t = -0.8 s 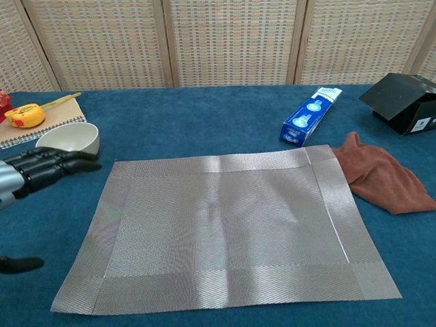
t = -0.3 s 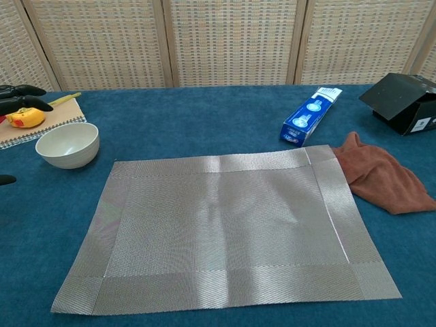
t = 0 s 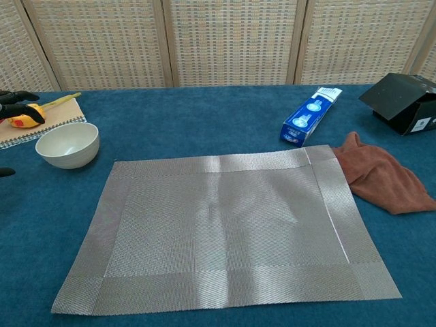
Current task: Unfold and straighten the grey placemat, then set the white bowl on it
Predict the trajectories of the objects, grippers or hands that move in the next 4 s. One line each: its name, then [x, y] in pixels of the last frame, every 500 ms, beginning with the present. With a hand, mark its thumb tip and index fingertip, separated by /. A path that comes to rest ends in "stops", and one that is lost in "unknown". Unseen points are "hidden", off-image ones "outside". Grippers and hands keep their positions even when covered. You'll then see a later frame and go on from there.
white bowl: [67, 145] [67, 145] [67, 145] [68, 146] [78, 149] [116, 146] [175, 157] [226, 173] [241, 183]
silver and black robot hand: [14, 172]/[43, 122] [31, 169]/[49, 140] [44, 164]/[51, 154] [45, 157]/[51, 149] [54, 128]/[62, 136] [89, 104]/[99, 122] [155, 115]/[163, 132] [208, 150]/[217, 156] [193, 186]/[215, 155]

